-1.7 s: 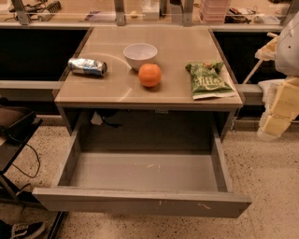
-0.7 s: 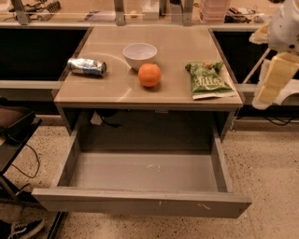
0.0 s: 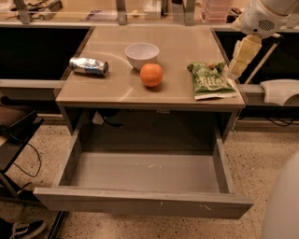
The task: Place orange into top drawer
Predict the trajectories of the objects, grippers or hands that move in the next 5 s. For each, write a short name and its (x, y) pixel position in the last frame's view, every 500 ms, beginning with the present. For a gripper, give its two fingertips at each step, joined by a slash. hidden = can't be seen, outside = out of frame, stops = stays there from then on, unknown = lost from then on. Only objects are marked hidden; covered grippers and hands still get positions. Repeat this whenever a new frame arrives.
robot gripper: (232, 77)/(232, 26) (211, 59)/(217, 12) (196, 51)/(205, 7) (189, 50)/(198, 8) (180, 61)/(185, 21) (161, 72)/(162, 35) (153, 83)/(152, 49) (148, 90)/(146, 60) (144, 90)/(142, 63) (142, 88)/(140, 67) (141, 87)/(139, 70)

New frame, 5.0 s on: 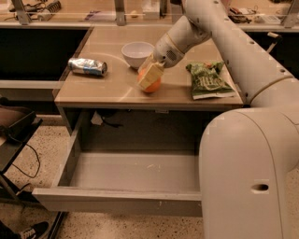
orange: (149, 81) (150, 83) (159, 77) (163, 72) (148, 78) (142, 89) (152, 108) (164, 123) (167, 129) (161, 142) (155, 165)
robot gripper: (141, 87)/(139, 70) (142, 89)/(140, 73) (146, 82)/(147, 67) (144, 77)/(150, 62) (127, 83)/(136, 66) (119, 93)/(130, 76) (132, 109)/(140, 98) (147, 121)/(152, 113) (150, 127)/(155, 120) (145, 140)/(150, 132) (139, 164)/(145, 156)

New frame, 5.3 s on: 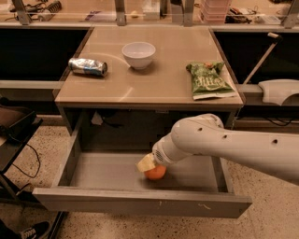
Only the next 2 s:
robot gripper: (139, 168)/(145, 160) (138, 167)/(145, 159) (138, 166)/(144, 159) (136, 168)/(146, 157) (130, 172)/(152, 152)

